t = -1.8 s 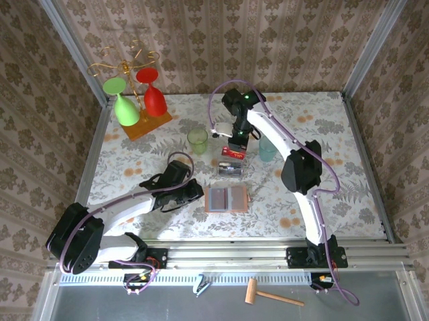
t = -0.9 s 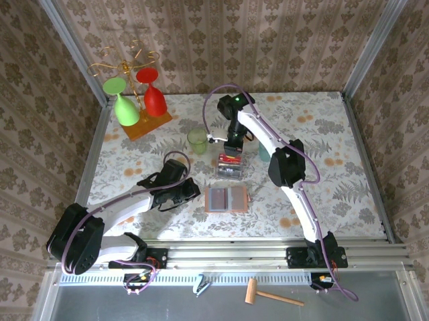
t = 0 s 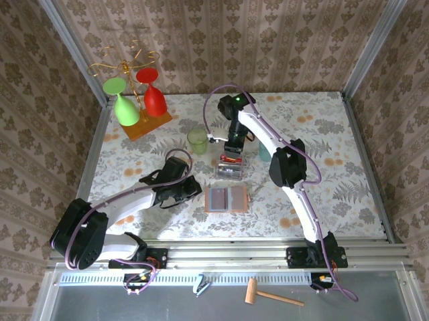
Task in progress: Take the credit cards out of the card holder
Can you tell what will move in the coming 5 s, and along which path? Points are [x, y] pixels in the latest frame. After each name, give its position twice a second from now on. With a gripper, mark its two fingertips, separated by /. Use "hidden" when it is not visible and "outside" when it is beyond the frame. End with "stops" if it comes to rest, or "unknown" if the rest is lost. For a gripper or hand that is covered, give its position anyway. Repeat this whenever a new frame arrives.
robot's left gripper: [199, 191]/[200, 191] [202, 187]/[203, 187] [204, 186]/[205, 186] [205, 187]/[206, 186] [206, 186]/[207, 185] [206, 193]/[207, 192] [206, 200]/[207, 199] stops
robot's right gripper: [231, 158]/[232, 155] [233, 155]/[234, 154] [231, 156]/[231, 156] [230, 157]/[230, 156] [227, 160]/[229, 158] [227, 176]/[229, 175] [225, 191]/[226, 191] [220, 196]/[224, 197] [217, 196]/[222, 197] [218, 197]/[224, 199] [220, 198]/[226, 199]

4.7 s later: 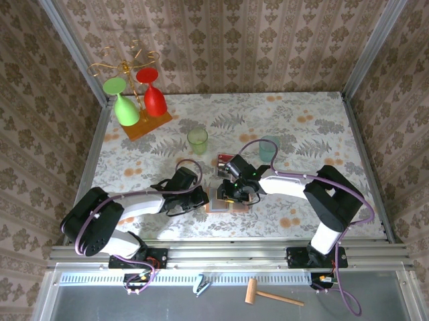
robot's left gripper: [206, 201]/[208, 201] [206, 201]/[208, 201] [206, 201]/[208, 201] [206, 202]/[207, 201] [206, 202]/[207, 201] [206, 202]/[207, 201] [206, 202]/[207, 201] [209, 196]/[213, 194] [217, 195]/[220, 193] [218, 194]/[221, 192] [227, 191]/[232, 187]
robot's right gripper: [219, 198]/[225, 199] [221, 198]/[227, 199] [223, 199]/[228, 200] [222, 196]/[226, 197] [219, 196]/[224, 197] [222, 196]/[227, 198] [224, 197]/[229, 198] [225, 197]/[230, 199] [225, 197]/[230, 199] [229, 187]/[235, 189] [245, 184]/[250, 186]

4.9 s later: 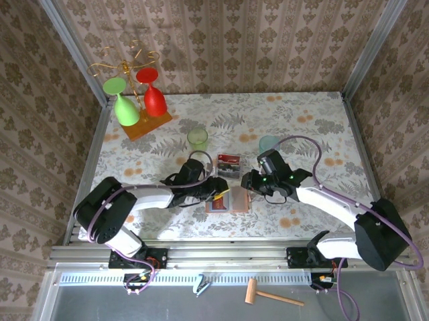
robot's left gripper: [225, 192]/[229, 188] [231, 193]/[238, 188] [232, 193]/[239, 188] [226, 194]/[232, 188] [215, 195]/[222, 189] [213, 198]/[216, 196] [211, 200]/[214, 198] stops
robot's right gripper: [243, 183]/[248, 186] [248, 186]/[254, 188] [249, 186]/[254, 189] [241, 190]/[247, 192] [227, 192]/[232, 193] [225, 195]/[227, 196] [222, 196]/[225, 197] [222, 197]/[227, 198] [224, 197]/[229, 199] [227, 197]/[232, 198] [227, 194]/[232, 195]

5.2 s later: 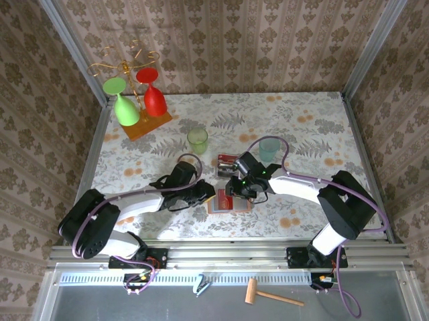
red VIP card: [225, 199] [225, 199] [226, 199] [226, 199] [225, 198] [227, 198] [230, 198] [233, 198] [234, 198] [234, 197] [235, 192]
robot's right gripper: [228, 193]/[233, 194] [230, 194]/[234, 195] [230, 196]/[235, 197] [229, 197]/[232, 198] [230, 196]/[231, 197] [234, 194]/[234, 194] [240, 195]/[240, 195] [241, 194]/[241, 195] [236, 196]/[238, 196] [237, 196]/[238, 196] [239, 193]/[239, 193]

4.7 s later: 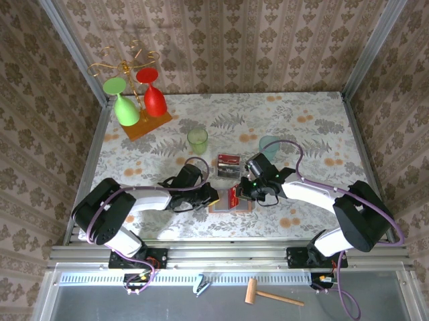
red VIP card: [233, 197] [237, 189] [237, 177] [235, 168] [233, 160] [230, 155] [230, 159] stops
robot's left gripper: [217, 199]/[219, 198] [217, 199]/[218, 198] [214, 198]/[216, 197] [206, 199]/[208, 197] [198, 197]/[200, 195] [196, 197]/[198, 195] [197, 195]/[198, 193] [197, 195]/[198, 193] [198, 194]/[200, 193] [202, 195]/[204, 194] [205, 197]/[207, 196]
robot's right gripper: [237, 195]/[237, 195] [239, 189]/[240, 189] [240, 175]/[240, 175] [237, 164]/[237, 164] [234, 154]/[234, 154] [233, 151]/[233, 151] [232, 156]/[232, 156] [231, 158]/[232, 156] [232, 157]/[233, 154] [231, 166]/[234, 164] [231, 177]/[234, 178]

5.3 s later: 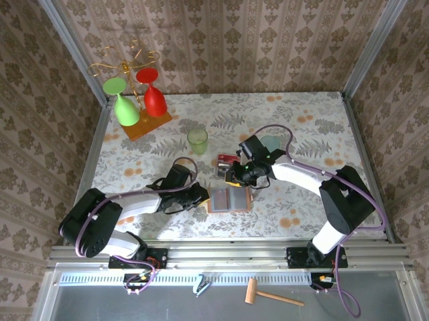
robot's left gripper: [208, 198]/[209, 197] [210, 199]/[211, 198] [210, 200]/[211, 199] [210, 200]/[211, 199] [210, 200]/[211, 199] [209, 201]/[210, 200] [209, 201]/[210, 200] [208, 200]/[209, 199] [213, 194]/[216, 192] [213, 198]/[218, 195] [217, 197]/[220, 195]
robot's right gripper: [227, 181]/[230, 182] [226, 191]/[229, 192] [223, 196]/[227, 198] [220, 197]/[223, 198] [220, 199]/[224, 200] [222, 199]/[226, 200] stops

